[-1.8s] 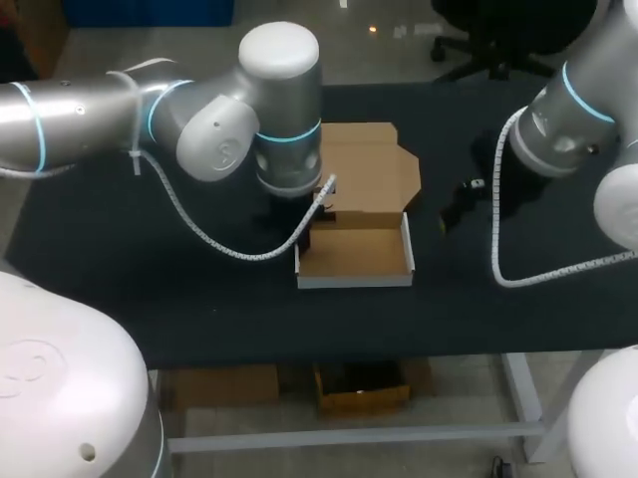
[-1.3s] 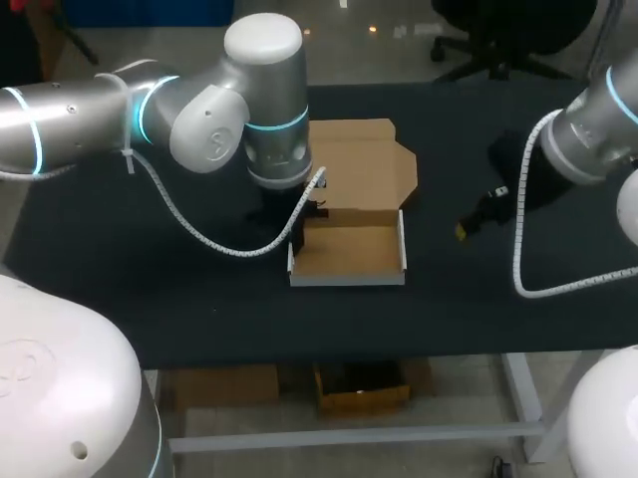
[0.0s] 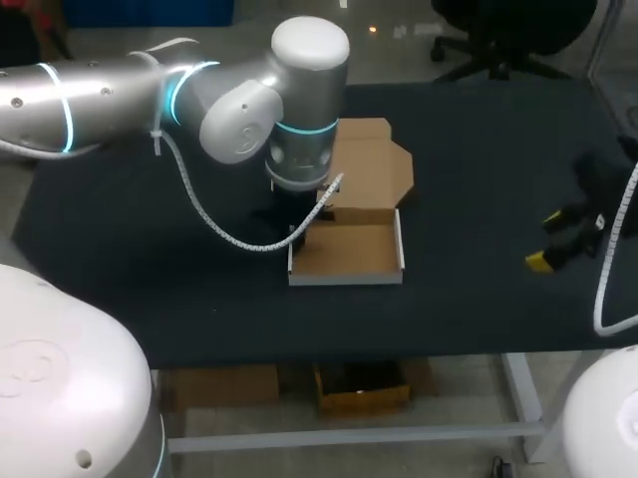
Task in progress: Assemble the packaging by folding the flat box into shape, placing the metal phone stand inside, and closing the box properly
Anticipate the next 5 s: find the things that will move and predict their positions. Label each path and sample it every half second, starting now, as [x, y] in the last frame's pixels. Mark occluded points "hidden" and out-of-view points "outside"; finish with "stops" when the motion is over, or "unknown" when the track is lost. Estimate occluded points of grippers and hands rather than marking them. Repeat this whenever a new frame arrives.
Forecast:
robot's left gripper: [287, 245] [287, 244] [291, 243] [290, 242] [290, 238] [279, 233] [247, 233] [217, 230] [195, 227] [183, 217] [179, 214]
robot's right gripper: [545, 241] [549, 247] [549, 249] [546, 248] [543, 246] [544, 242] [548, 240] [559, 239] [574, 230] [592, 212] [585, 206]

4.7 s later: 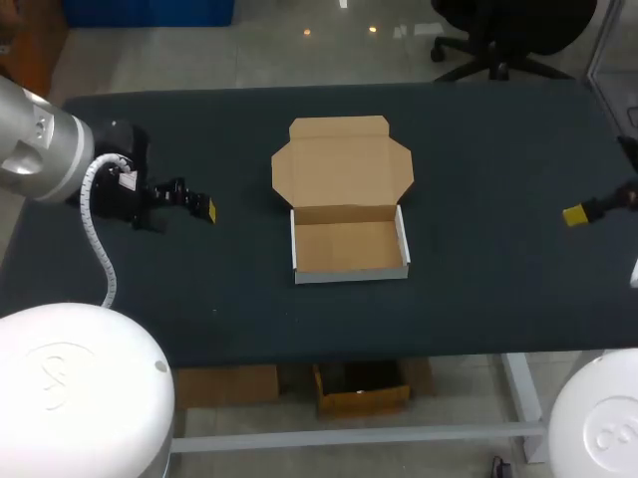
robot's left gripper: [182, 216] [176, 211] [171, 208] [169, 208] [167, 208] [165, 207] [160, 194] [143, 191] [123, 190] [118, 192] [116, 186]

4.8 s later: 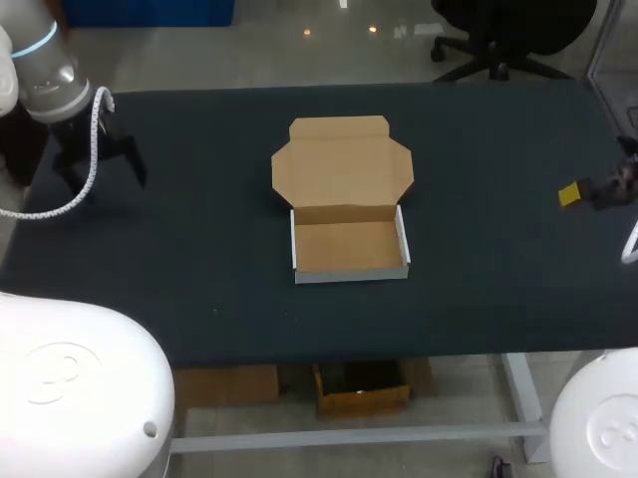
robot's left gripper: [115, 187] [116, 186] [116, 186] [116, 186] [115, 180] [105, 179] [93, 181] [91, 177] [94, 174] [95, 171] [97, 167]

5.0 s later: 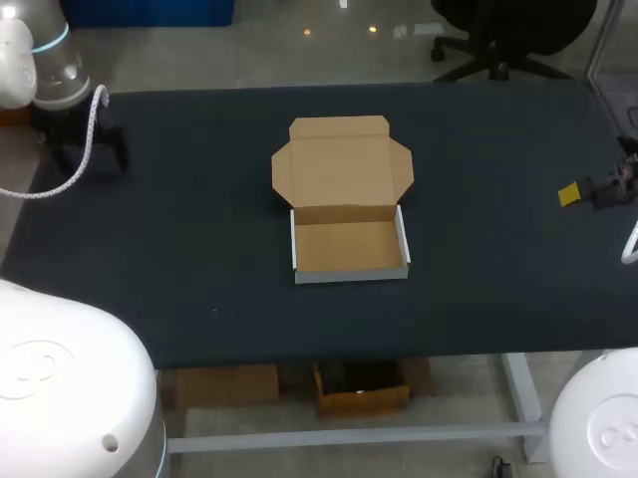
robot's left gripper: [97, 167] [99, 165] [98, 163] [94, 161] [93, 159] [91, 160] [91, 157] [90, 153] [91, 150] [92, 148] [93, 143]

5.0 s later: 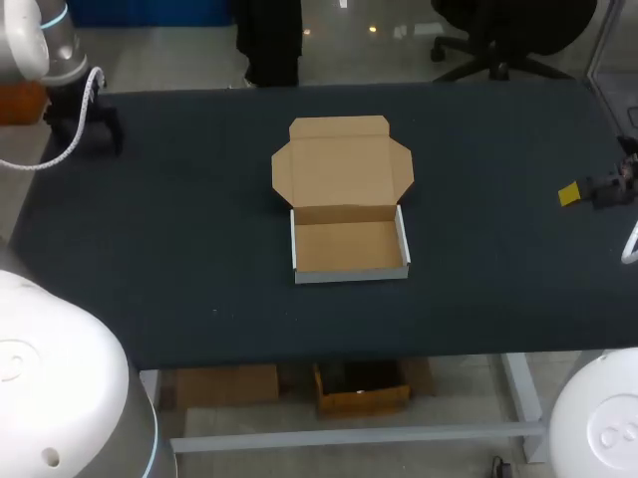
dark metal phone stand: [97, 134] [97, 134] [97, 134] [97, 134] [97, 134] [97, 134] [96, 135] [96, 136] [96, 137] [99, 139] [109, 142]
robot's left gripper: [93, 143] [95, 141] [95, 140] [96, 138] [96, 137] [97, 137] [97, 137] [95, 136] [93, 135] [96, 135] [109, 140]

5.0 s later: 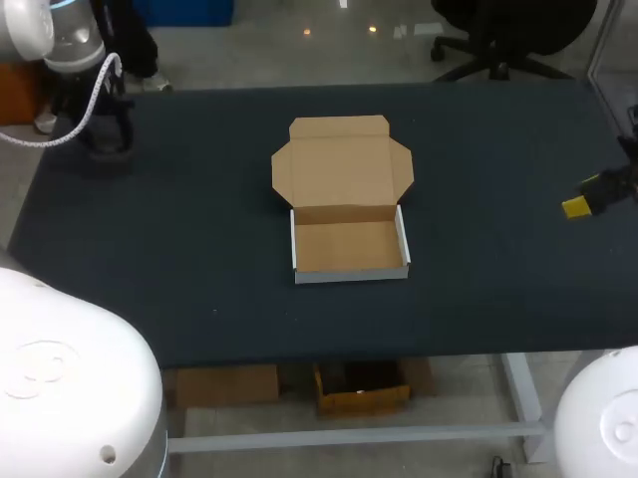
dark metal phone stand: [109, 142] [118, 146] [120, 149] [126, 150] [143, 153] [157, 156] [171, 158] [196, 165] [234, 176] [273, 189] [301, 198]
robot's left gripper: [109, 140] [119, 145] [121, 148] [127, 148] [145, 150] [159, 156] [171, 158] [198, 160] [232, 170] [273, 184] [305, 197]
robot's right gripper: [581, 196] [570, 194] [572, 196] [567, 194] [560, 199] [552, 211] [541, 216] stops

